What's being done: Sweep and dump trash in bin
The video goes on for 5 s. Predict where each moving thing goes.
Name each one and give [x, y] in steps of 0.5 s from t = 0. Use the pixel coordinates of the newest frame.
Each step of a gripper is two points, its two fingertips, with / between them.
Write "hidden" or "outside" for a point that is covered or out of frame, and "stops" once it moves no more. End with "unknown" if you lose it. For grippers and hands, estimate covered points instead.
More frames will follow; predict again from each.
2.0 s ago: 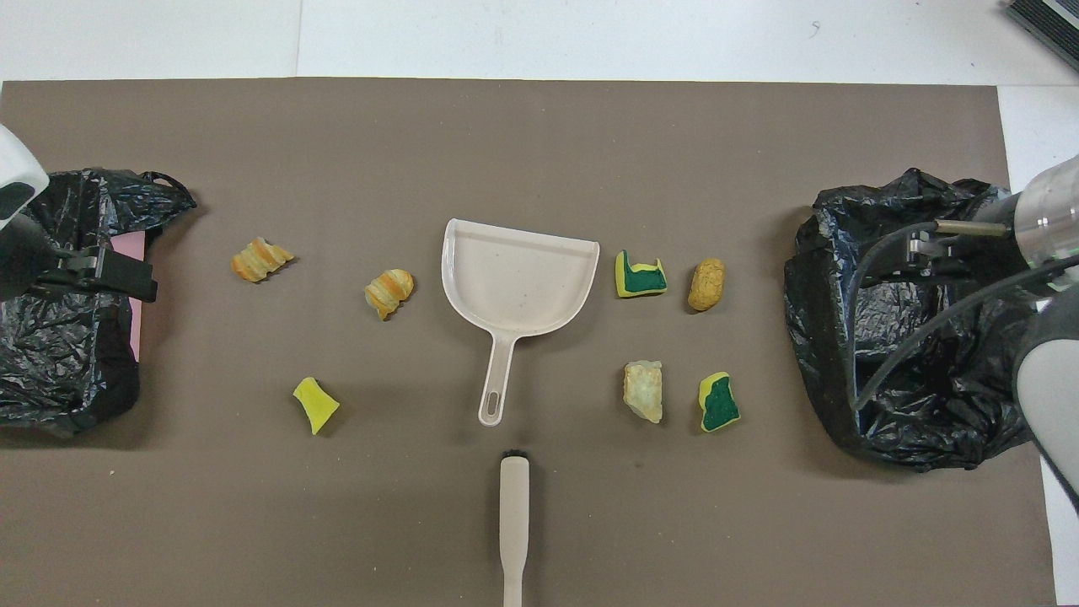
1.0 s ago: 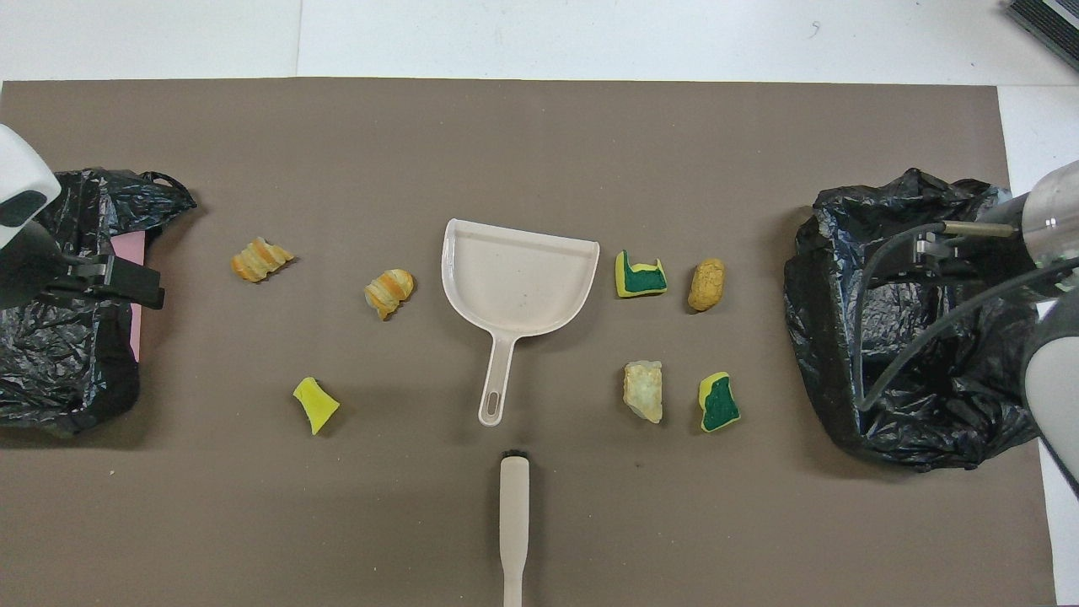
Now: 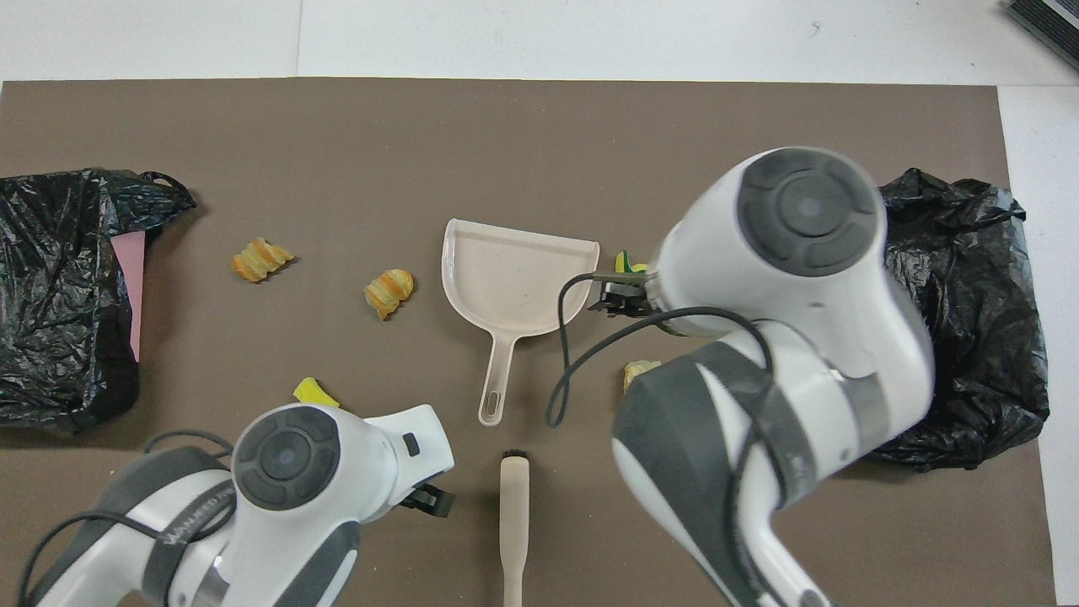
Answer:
beige dustpan: [518, 292] [518, 292] [518, 292] [518, 292] [517, 291] [519, 283] [526, 259] [534, 252] [539, 268] [540, 281] [542, 290]
beige hand brush: [514, 548] hidden hidden [514, 548] [497, 544] [443, 516] [360, 449] [275, 374] [220, 319] [235, 306] [307, 311]
striped croissant piece: [261, 260] [261, 260] [261, 260] [261, 260] [261, 260] [261, 260] [261, 260] [261, 260] [261, 260] [287, 256] [348, 246]
robot's left gripper: [429, 493]/[366, 468] [514, 557]/[449, 540] [541, 605]/[477, 590] [528, 600]/[484, 592] [508, 594]/[491, 592] [448, 552]/[430, 552] [366, 486]/[347, 486] [287, 401]/[268, 405] [230, 341]/[212, 345] [230, 335]/[214, 337] [312, 340]/[295, 340]
robot's right gripper: [699, 317]/[619, 307] [579, 344]/[512, 332] [540, 369]/[476, 360] [523, 379]/[470, 372] [510, 377]/[479, 372] [515, 367]/[495, 364] [571, 335]/[549, 341] [621, 300]/[608, 318] [637, 286]/[631, 307] stops

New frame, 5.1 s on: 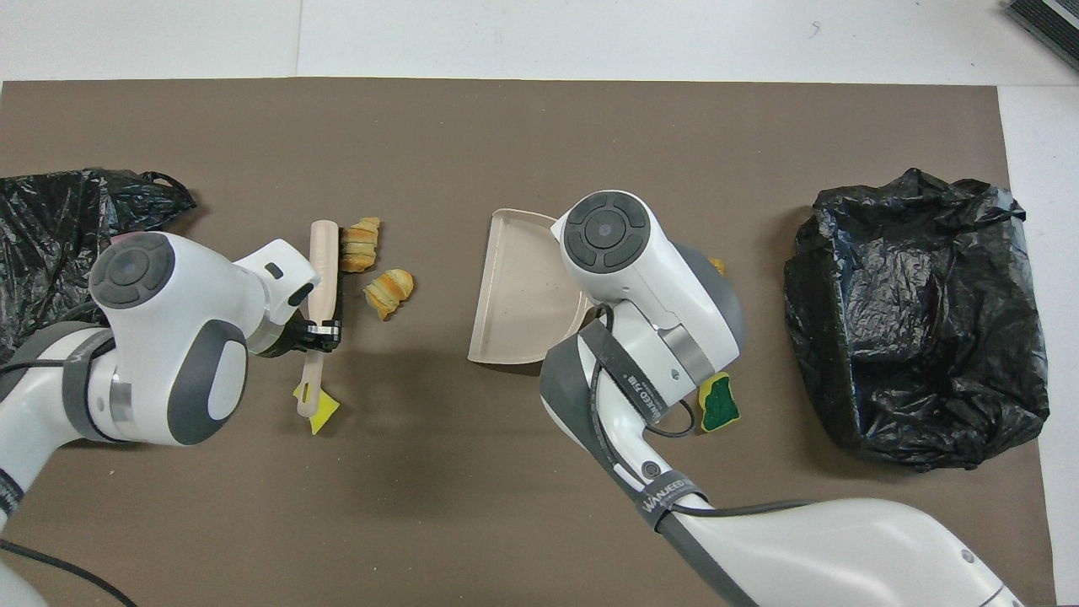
beige hand brush: [320, 312] [430, 348] [476, 365] [370, 377] [298, 430] [293, 465] [357, 432] [438, 403] [501, 412] [467, 396] [438, 389]
striped croissant piece: [359, 244] [467, 276] [498, 278] [502, 281] [503, 289] [499, 298] [500, 302] [504, 301] [517, 296] stops
striped croissant piece: [389, 292] [476, 325] [518, 334] [518, 335] [517, 339] [517, 347] [519, 349] [525, 345] [557, 327] stops
yellow sponge scrap: [315, 405] hidden hidden [315, 405] hidden [326, 398] [375, 373] [463, 339] [526, 339] [502, 340] [475, 346]
robot's left gripper: [331, 344]/[315, 344] [441, 381]/[425, 380] [485, 398]/[468, 398] [359, 414]/[341, 419] [288, 475]/[270, 482] [313, 494]/[296, 501] [371, 451]/[354, 455] [464, 433]/[448, 435] [517, 438]/[500, 440] [453, 417]/[437, 420] [449, 422]/[432, 427]

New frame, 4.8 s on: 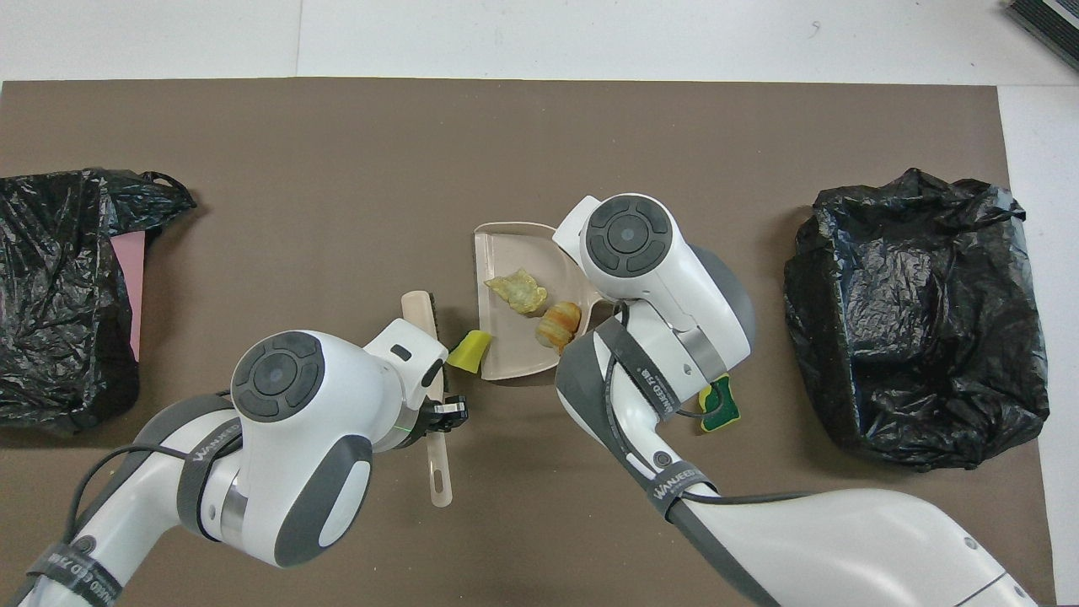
beige dustpan: [545, 298] [545, 298] [545, 298] [545, 298] [545, 298] [553, 293] [624, 251] [739, 222] [888, 232] [1002, 246] [1009, 242]
beige hand brush: [428, 393] [453, 383] [497, 389] [502, 429] [486, 465] [487, 502] stops
striped croissant piece: [518, 290] [518, 290] [518, 290] [518, 290] [518, 290] [526, 284] [599, 244] [712, 214] [856, 221] [968, 236] [975, 236]
striped croissant piece: [560, 324] [560, 324] [560, 324] [560, 324] [560, 324] [568, 319] [641, 282] [753, 262] [888, 279] [995, 296] [1003, 291]
yellow sponge scrap: [469, 351] [484, 339] [520, 345] [518, 348] [505, 350] [506, 345] [578, 309] [683, 284] [814, 285] [916, 289] [919, 281]
robot's left gripper: [445, 422]/[428, 425] [475, 411]/[458, 416] [524, 418]/[507, 423] [521, 453]/[505, 459] [499, 497]/[483, 503] [505, 535]/[488, 540] [505, 524]/[484, 529] [496, 444]/[437, 462] [440, 372]/[379, 390] [347, 303]/[283, 319] [236, 283]/[160, 283]
robot's right gripper: [631, 277]/[633, 297] [632, 276]/[634, 297] [632, 276]/[634, 297] [632, 276]/[634, 297] [632, 276]/[634, 297] [639, 273]/[640, 293] [719, 233]/[721, 255] [853, 208]/[852, 233] [1030, 243]/[1026, 268] outside outside

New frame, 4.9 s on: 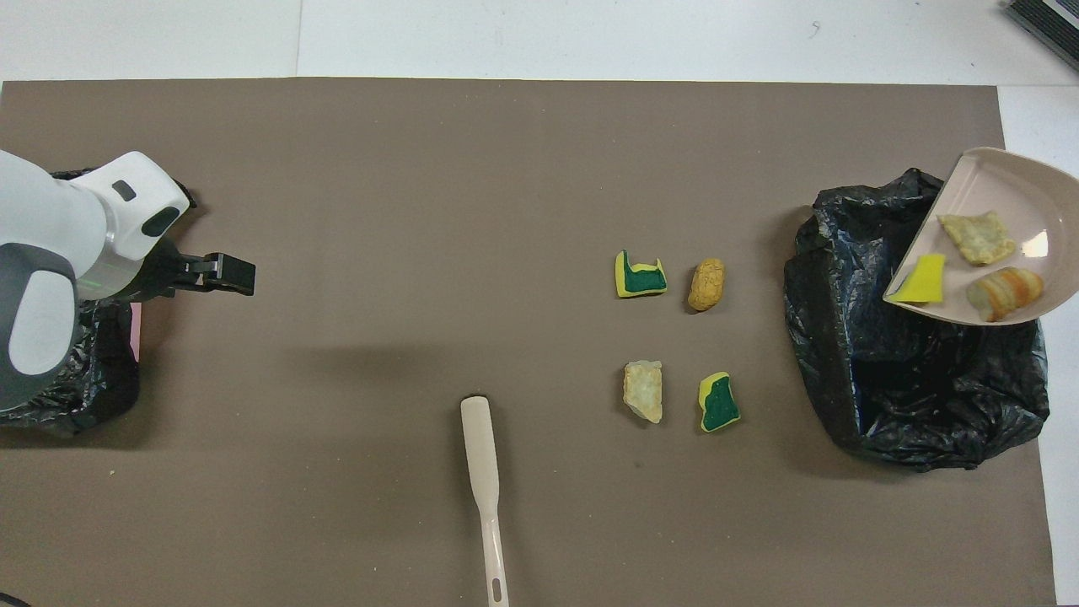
beige dustpan: [1010, 243] [1002, 238] [1001, 234] [1011, 228] [1030, 221] [1047, 210] [1000, 194] [918, 174] [790, 163] [657, 153] [506, 212]
striped croissant piece: [978, 236] [955, 236] [915, 236] [883, 232] [863, 234] [863, 236] [863, 236] hidden hidden [863, 236] [863, 236]
striped croissant piece: [1005, 292] [990, 287] [944, 281] [929, 274] [920, 268] stops
yellow sponge scrap: [920, 282] [909, 277] [870, 267] [869, 269] [868, 274] stops
robot's left gripper: [244, 284]/[170, 286] [171, 285]/[84, 281] [143, 292]/[53, 288] [133, 285]/[41, 276] [121, 269]/[30, 263] stops
robot's right gripper: outside outside outside outside outside outside outside [994, 224]/[971, 248] [740, 235]/[716, 247] [586, 275]/[563, 278] [504, 300]/[483, 301]

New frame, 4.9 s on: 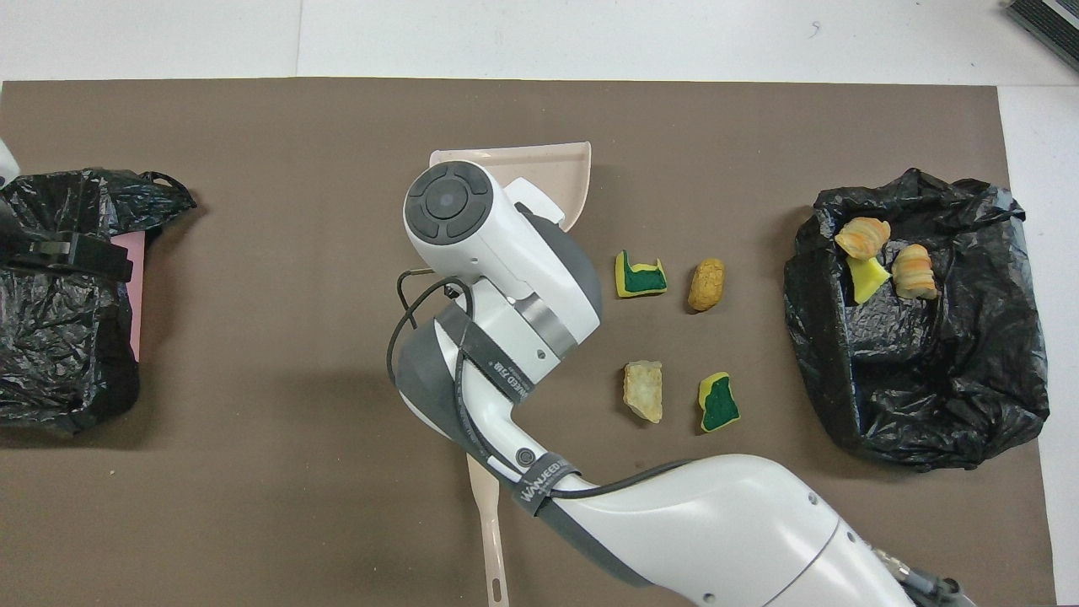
beige dustpan: [514, 207] [481, 224] [479, 237] stops
beige hand brush: [486, 494] [486, 494] [486, 494] [486, 494] [486, 494] [486, 494] [486, 494] [486, 494] [501, 489] [579, 472] [689, 462]
robot's left gripper: [120, 269]/[29, 264] [120, 270]/[29, 264] [120, 270]/[29, 264] [120, 270]/[29, 264] [120, 270]/[29, 264] [120, 270]/[29, 264] [120, 270]/[29, 264] [120, 270]/[29, 264] [120, 270]/[29, 264] [114, 270]/[22, 264] [319, 267]/[244, 257]
robot's right gripper: [518, 295]/[497, 297] [489, 310]/[468, 311] [492, 312]/[462, 313] [505, 318]/[446, 318] [495, 427]/[425, 433] [517, 527]/[452, 537] [523, 573]/[466, 582] [513, 568]/[485, 572] [503, 568]/[485, 568] [568, 546]/[549, 541] [671, 541]/[652, 531]

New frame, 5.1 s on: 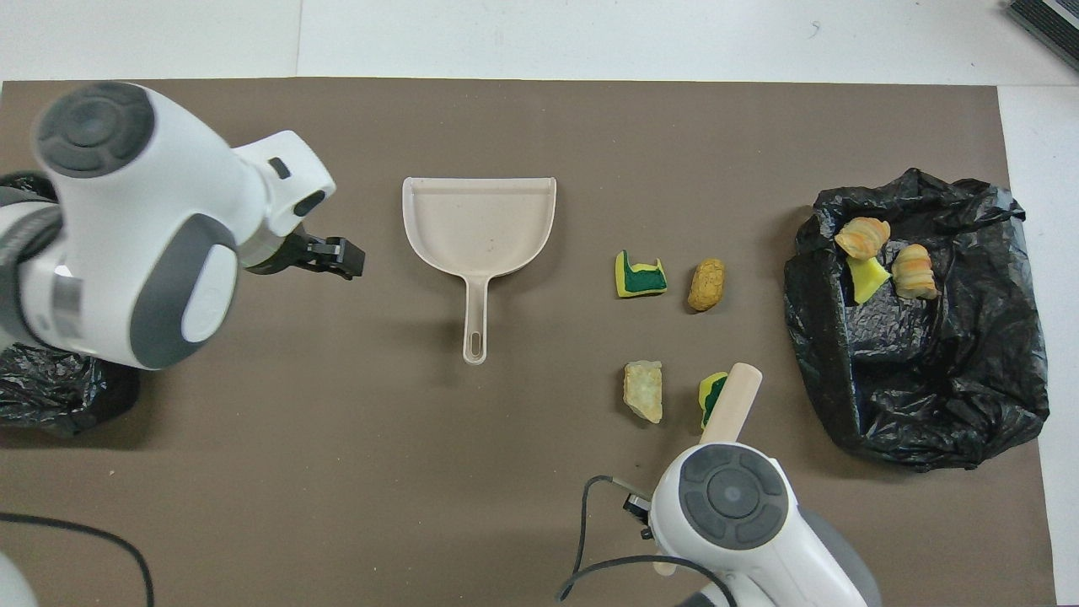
beige dustpan: [479, 238] [479, 238] [479, 238] [474, 232] [458, 220] [445, 222] [410, 247] [430, 290] [455, 314] stops
beige hand brush: [706, 462] [736, 469] [714, 458] [684, 421] [656, 366] [651, 359] [652, 389] [629, 383] [573, 374] [516, 386] [504, 379]
green and yellow sponge scrap: [639, 277] [639, 277] [639, 277] [639, 277] [639, 276] [640, 275] [661, 286] [650, 278] [604, 267] [550, 283] [520, 286]
green and yellow sponge scrap: [718, 401] [718, 401] [703, 394] [673, 364] [637, 319] [634, 314] [638, 320] [620, 309] [568, 301] [502, 317] [472, 328]
pale bread chunk: [642, 390] [642, 390] [642, 390] [630, 380] [609, 363] [610, 358] [607, 361] [594, 353] [546, 340] [483, 349] [460, 357]
robot's left gripper: [355, 270]/[283, 261] [479, 302]/[414, 297] [514, 327]/[452, 323] [489, 319]/[465, 318] [450, 299]/[429, 296] [372, 296]/[353, 285] [305, 299]/[296, 281] [334, 326]/[331, 305] [359, 336]/[356, 315] stops
robot's right gripper: [686, 539]/[667, 529] [712, 537]/[695, 526] [673, 520]/[657, 509] [628, 460]/[613, 450] [623, 428]/[608, 417] [629, 418]/[612, 409] [648, 468]/[630, 464] [630, 449]/[613, 446] [562, 432]/[545, 428] [515, 464]/[496, 462] [508, 458]/[489, 460]

